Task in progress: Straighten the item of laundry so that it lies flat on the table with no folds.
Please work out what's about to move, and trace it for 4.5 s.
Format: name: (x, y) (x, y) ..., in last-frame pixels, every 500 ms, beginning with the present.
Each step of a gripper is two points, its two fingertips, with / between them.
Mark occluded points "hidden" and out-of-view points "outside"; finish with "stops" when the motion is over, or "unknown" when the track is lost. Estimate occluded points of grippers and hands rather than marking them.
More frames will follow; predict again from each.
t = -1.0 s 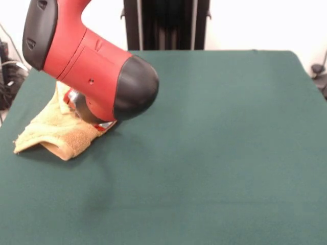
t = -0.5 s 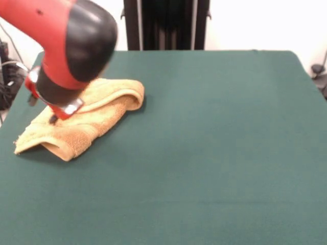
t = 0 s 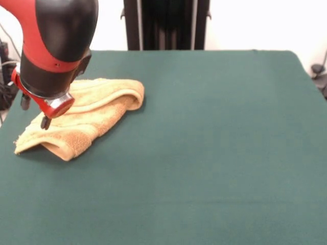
gripper: (39, 125)/(25, 111) (53, 132)/(39, 118) (49, 124)/(38, 110) (57, 127)/(45, 112) (42, 128)/(32, 114) outside outside outside outside outside

